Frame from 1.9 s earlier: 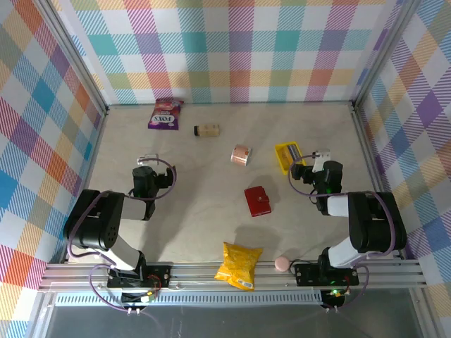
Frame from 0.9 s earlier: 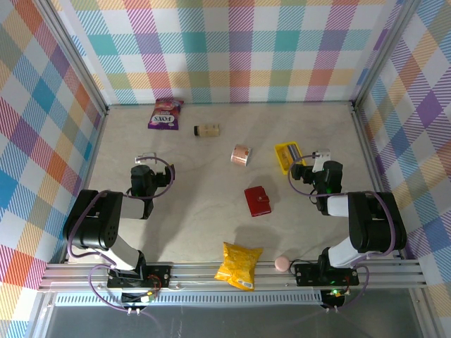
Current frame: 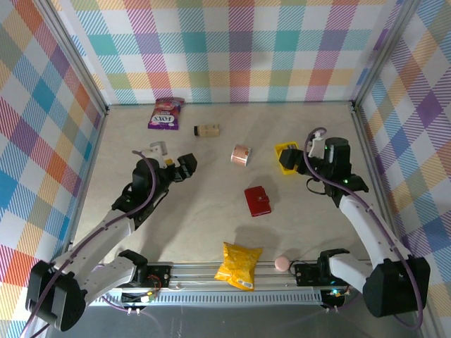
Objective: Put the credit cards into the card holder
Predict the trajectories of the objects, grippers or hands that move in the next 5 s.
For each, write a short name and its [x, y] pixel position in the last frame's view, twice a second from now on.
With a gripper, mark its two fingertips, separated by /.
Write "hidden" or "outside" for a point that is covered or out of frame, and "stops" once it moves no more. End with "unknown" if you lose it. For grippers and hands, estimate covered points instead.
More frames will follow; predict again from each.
red card holder: [258, 201] [258, 201] [258, 201] [258, 201] [258, 201] [258, 201] [256, 201] [252, 199] [243, 202] [238, 204] [237, 204]
robot's left gripper: [171, 160]/[192, 155] [191, 179]/[208, 176] [198, 184]/[213, 181] [206, 188]/[219, 186] [213, 189]/[224, 187] [213, 189]/[224, 187] [213, 189]/[224, 187] [215, 190]/[223, 188] [229, 194]/[230, 194] [233, 197]/[233, 197] [234, 202]/[234, 202]
robot's right gripper: [282, 155]/[295, 157] [265, 179]/[277, 179] [268, 181]/[278, 181] [260, 191]/[269, 190] [258, 199]/[270, 196] [257, 199]/[266, 196] [259, 198]/[260, 197] [256, 195]/[256, 195] [245, 196]/[245, 196] [239, 200]/[239, 200] [239, 200]/[239, 200]

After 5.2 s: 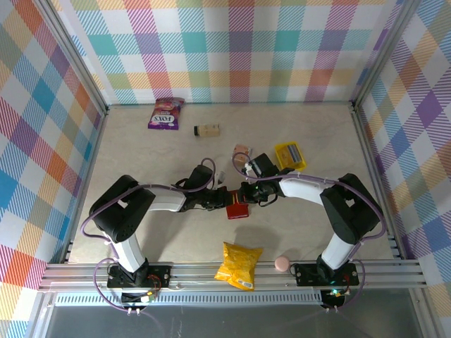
robot's left gripper: [234, 202]/[234, 202] [233, 202]/[233, 202] [232, 201]/[232, 201] [228, 189]/[238, 189] [222, 195]/[239, 197] [213, 198]/[228, 200] [210, 202]/[222, 201] [222, 207]/[231, 204] [226, 206]/[234, 202] stops
robot's right gripper: [239, 200]/[239, 200] [253, 195]/[253, 195] [262, 198]/[262, 198] [264, 199]/[264, 199] [263, 199]/[266, 199] [258, 191]/[265, 191] [241, 193]/[248, 193] [242, 197]/[249, 197] [241, 199]/[248, 199] [240, 199]/[246, 200] [243, 198]/[250, 199]

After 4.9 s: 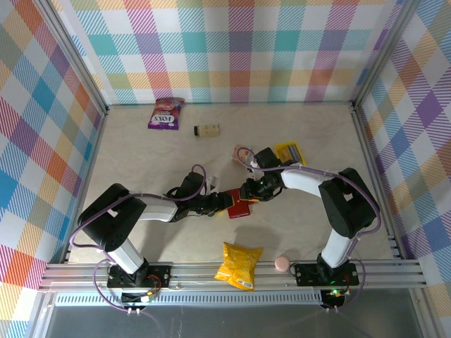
red card holder: [237, 203] [237, 203] [238, 203] [238, 202] [238, 202] [239, 201] [239, 201] [239, 201] [241, 199] [246, 195] [244, 196]
robot's right gripper: [243, 198]/[250, 199] [242, 199]/[248, 199] [241, 199]/[247, 199] [243, 198]/[249, 199] [242, 200]/[247, 200] [241, 199]/[246, 199] [239, 197]/[243, 197] [242, 199]/[245, 199] [245, 200]/[245, 200] [249, 190]/[249, 190] [244, 192]/[244, 192]

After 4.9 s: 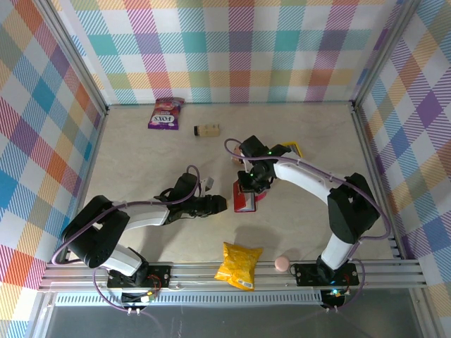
red card holder: [245, 195] [244, 198] [244, 198] [244, 198] [243, 198] [243, 198] [239, 199] [236, 199] [234, 200] stops
robot's left gripper: [220, 208]/[227, 206] [220, 211]/[228, 208] [222, 209]/[230, 207] [223, 209]/[230, 207] [223, 209]/[231, 207] [222, 208]/[229, 206] [209, 209]/[217, 207] [198, 214]/[206, 211] [196, 218]/[204, 216] stops
robot's right gripper: [245, 191]/[245, 191] [244, 195]/[253, 194] [242, 194]/[252, 195] [241, 196]/[252, 197] [238, 197]/[248, 198] [232, 193]/[242, 194] [221, 194]/[231, 195] [212, 198]/[223, 198] stops

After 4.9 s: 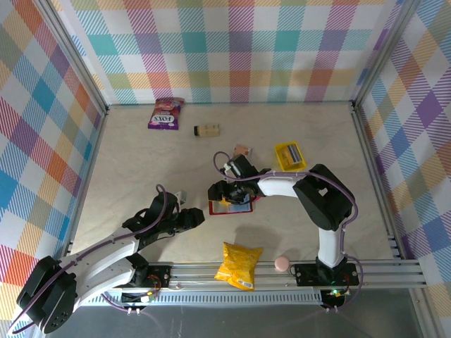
robot's left gripper: [195, 219]/[203, 216] [195, 219]/[203, 216] [198, 214]/[207, 212] [202, 210]/[211, 208] [207, 209]/[213, 207] [210, 209]/[213, 208] [212, 209]/[213, 209] [213, 208]/[213, 208] [213, 208]/[214, 208] [211, 207]/[213, 206] [205, 209]/[209, 207]
robot's right gripper: [210, 199]/[221, 201] [210, 199]/[221, 200] [225, 181]/[236, 182] [244, 193]/[253, 194] [243, 196]/[250, 197] [240, 196]/[247, 197] [236, 196]/[245, 197] [231, 196]/[239, 197] [225, 196]/[234, 196] [217, 196]/[226, 197] [212, 194]/[220, 195]

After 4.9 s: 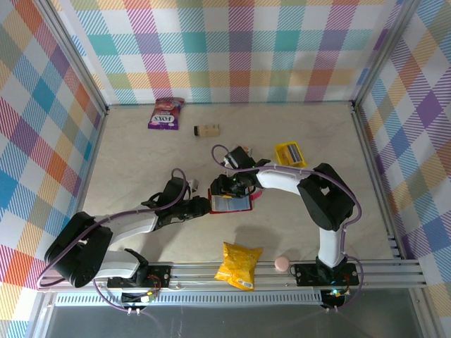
robot's left gripper: [206, 207]/[210, 206] [201, 214]/[206, 212] [200, 214]/[206, 212] [201, 211]/[207, 209] [202, 207]/[208, 206] [201, 209]/[208, 207] [202, 206]/[208, 205] [205, 192]/[214, 190] [209, 196]/[219, 195] [211, 197]/[222, 195] [210, 195]/[223, 193]
robot's right gripper: [213, 195]/[222, 195] [208, 196]/[217, 196] [194, 188]/[203, 188] [227, 173]/[233, 173] [224, 197]/[224, 197] [218, 199]/[218, 199] [216, 189]/[221, 189] [275, 163]/[291, 163] [288, 156]/[306, 152] stops

